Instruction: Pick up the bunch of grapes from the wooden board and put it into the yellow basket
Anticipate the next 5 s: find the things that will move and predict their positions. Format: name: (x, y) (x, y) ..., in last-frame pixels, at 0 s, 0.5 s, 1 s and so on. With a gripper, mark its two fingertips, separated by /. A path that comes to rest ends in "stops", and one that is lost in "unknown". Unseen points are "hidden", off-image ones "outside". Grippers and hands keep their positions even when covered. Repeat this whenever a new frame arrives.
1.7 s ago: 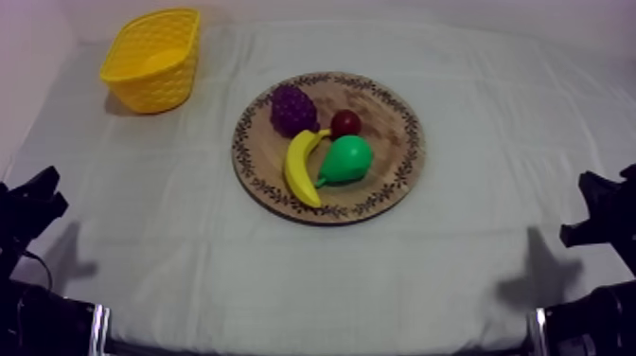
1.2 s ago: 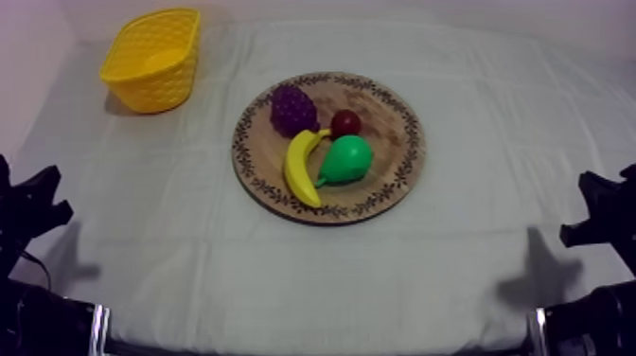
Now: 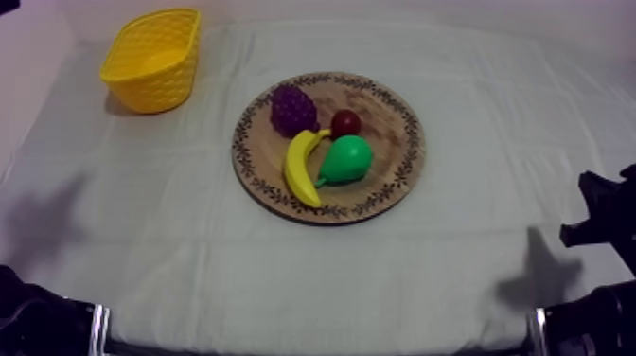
robot's left gripper: outside outside outside outside (242, 23)/(242, 23) (217, 43)/(271, 47) (222, 60)/(284, 63) (248, 95)/(308, 100) (267, 107)/(329, 108) (266, 115)/(325, 115) (270, 116)/(326, 117)

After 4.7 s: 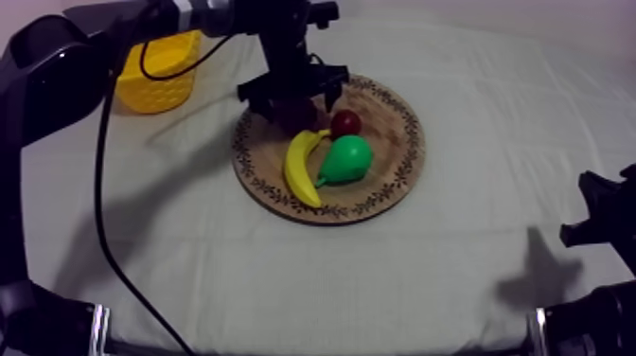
purple bunch of grapes: (294, 110) (294, 110) (275, 105) (244, 97) (212, 89) (174, 75) (130, 59) (112, 48) (132, 47) (148, 52) (159, 67)
robot's left gripper: (269, 115)/(327, 116) (270, 116)/(324, 118) (273, 121)/(316, 122) (267, 113)/(309, 115) (220, 93)/(267, 93) (124, 112)/(169, 105) (84, 92)/(124, 80) (101, 51)/(138, 42) (125, 52)/(160, 46) (125, 54)/(169, 44) (120, 50)/(165, 40)

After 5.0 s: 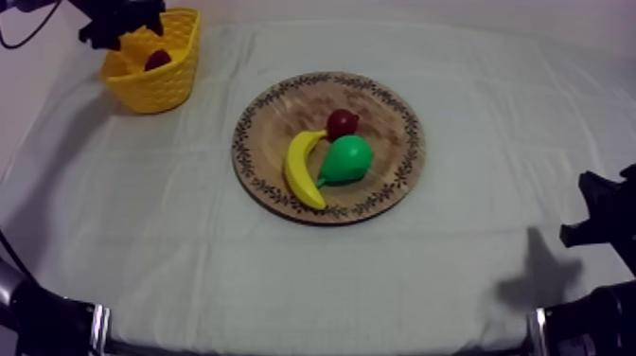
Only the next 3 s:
robot's left gripper: (120, 50)/(165, 40) (117, 55)/(125, 53) (93, 102)/(93, 102) (84, 176)/(84, 176) (76, 201)/(77, 201) (61, 179)/(61, 179) (58, 177)/(58, 177)

